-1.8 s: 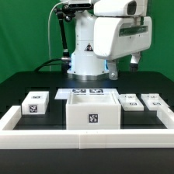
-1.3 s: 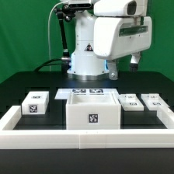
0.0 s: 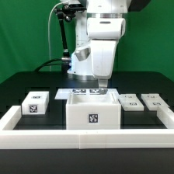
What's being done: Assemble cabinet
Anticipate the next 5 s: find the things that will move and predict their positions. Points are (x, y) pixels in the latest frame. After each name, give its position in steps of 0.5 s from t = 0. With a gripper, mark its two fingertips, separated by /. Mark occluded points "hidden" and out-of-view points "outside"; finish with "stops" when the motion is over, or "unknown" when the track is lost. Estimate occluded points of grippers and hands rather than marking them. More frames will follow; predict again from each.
white cabinet body: (93, 112) (93, 112) (93, 112) (93, 112) (93, 112) (93, 112) (93, 111) (96, 111) (115, 114) (133, 116) (142, 117)
gripper: (103, 92)/(105, 82) (103, 93)/(102, 82) (102, 93)/(99, 83) (100, 100)/(98, 89) (100, 105)/(98, 93) (99, 101)/(98, 96) (99, 99)/(99, 98) (99, 99)/(99, 98) (117, 101)/(117, 101) (140, 103)/(140, 103) (144, 105)/(144, 105)

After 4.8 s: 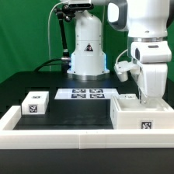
gripper: (144, 105)/(144, 104) (145, 107)/(143, 103) (147, 111)/(140, 100) (147, 109)/(140, 98) (155, 88)/(147, 80) (153, 89)/(146, 82) (157, 91)/(150, 84) (156, 101)/(150, 91) (157, 104)/(151, 95) (155, 101)/(153, 98) (154, 100)/(153, 99)

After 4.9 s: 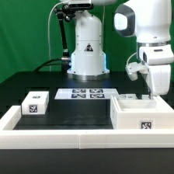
white cabinet door: (155, 103) (153, 94) (143, 85) (141, 88) (141, 90) (142, 91) (141, 91) (142, 91) (142, 92) (143, 92) (144, 94)
gripper: (154, 100)/(153, 99) (152, 90)/(151, 90) (141, 81)/(140, 80) (139, 83)/(138, 82) (139, 86)/(139, 85) (140, 87)/(140, 86) (139, 87)/(138, 87) (140, 86)/(140, 86) (140, 87)/(140, 86) (141, 88)/(141, 87) (141, 90)/(141, 89)

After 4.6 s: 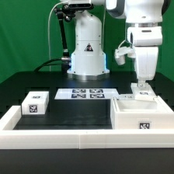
white cabinet body: (141, 117) (141, 118) (140, 118) (139, 118) (138, 118) stops
white cabinet door: (143, 92) (144, 94) (145, 96) (145, 98) (147, 102) (148, 105) (149, 107) stops
gripper: (141, 88)/(141, 87) (142, 91)/(142, 90) (142, 93)/(142, 92) (142, 93)/(142, 93) (145, 98)/(145, 97) (145, 101)/(145, 100) (146, 103)/(146, 102) (147, 106)/(145, 99) (147, 107)/(145, 98) (147, 87)/(145, 81) (145, 80)/(143, 75)

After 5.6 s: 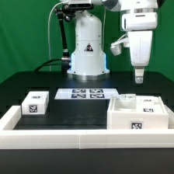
white cabinet door: (131, 102) (131, 102) (131, 102) (131, 102) (131, 102) (131, 102) (131, 102) (130, 98) (128, 92) (126, 90) (125, 91)
gripper: (139, 83)/(137, 77) (138, 84)/(136, 78) (141, 89)/(137, 82) (136, 99)/(133, 91) (132, 104)/(131, 95) (132, 103)/(131, 96) (132, 100)/(132, 99) (132, 98)/(132, 97) (131, 84)/(131, 83) (126, 85)/(126, 85) (126, 87)/(126, 86)

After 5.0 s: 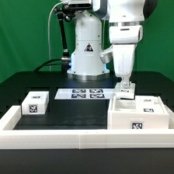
white cabinet body: (138, 117) (139, 118) (141, 118) (143, 119) (143, 119) stops
white cabinet door: (149, 107) (150, 107) (151, 107) (154, 108) (155, 108) (156, 108) stops
white cabinet door: (125, 91) (125, 92) (124, 93) (125, 94) (125, 95) (126, 96) (126, 97) (128, 101) (129, 103) (133, 107) (133, 108)
gripper: (126, 87)/(126, 86) (127, 89)/(127, 88) (125, 90)/(125, 89) (125, 90)/(125, 90) (125, 91)/(125, 90) (125, 92)/(125, 91) (126, 94)/(125, 93) (127, 97)/(127, 97) (127, 99)/(126, 98) (132, 104)/(131, 103) (132, 106)/(131, 103)

